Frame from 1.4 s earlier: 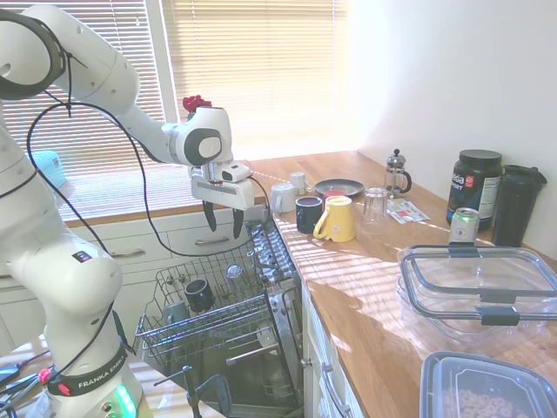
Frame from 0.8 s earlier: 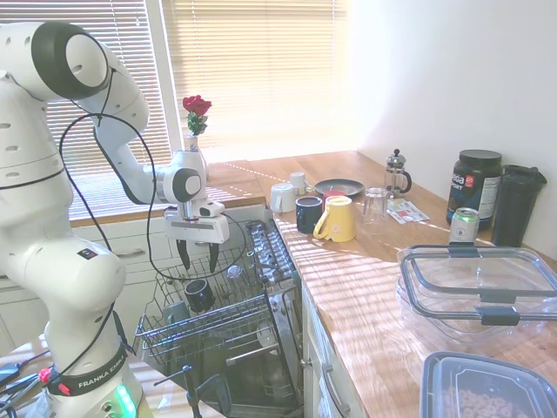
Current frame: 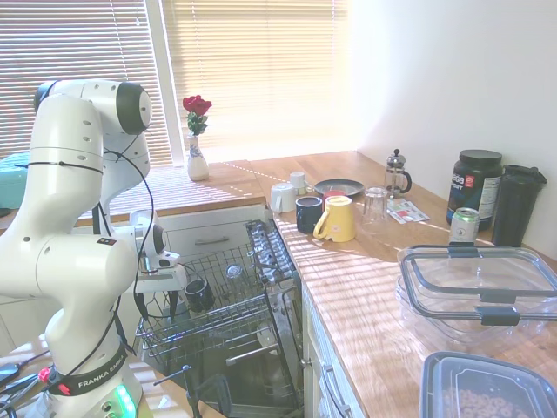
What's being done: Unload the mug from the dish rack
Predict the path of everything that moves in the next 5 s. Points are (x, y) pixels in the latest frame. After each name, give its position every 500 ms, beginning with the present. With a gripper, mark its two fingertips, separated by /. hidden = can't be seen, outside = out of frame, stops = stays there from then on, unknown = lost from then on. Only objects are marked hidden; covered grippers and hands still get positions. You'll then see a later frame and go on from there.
gray-blue mug: (177, 314) (177, 314) (177, 314) (177, 314) (177, 314) (178, 313) (180, 307) (183, 280) (180, 239) (174, 200) (171, 186)
gripper: (172, 317)/(147, 318) (186, 319)/(162, 323) (192, 318)/(167, 322) (190, 322)/(166, 326) (188, 323)/(172, 326) (187, 324)/(178, 326) (183, 321)/(182, 321) (184, 290)/(183, 290) (182, 245)/(181, 245) (175, 207)/(175, 207) (174, 196)/(173, 196)

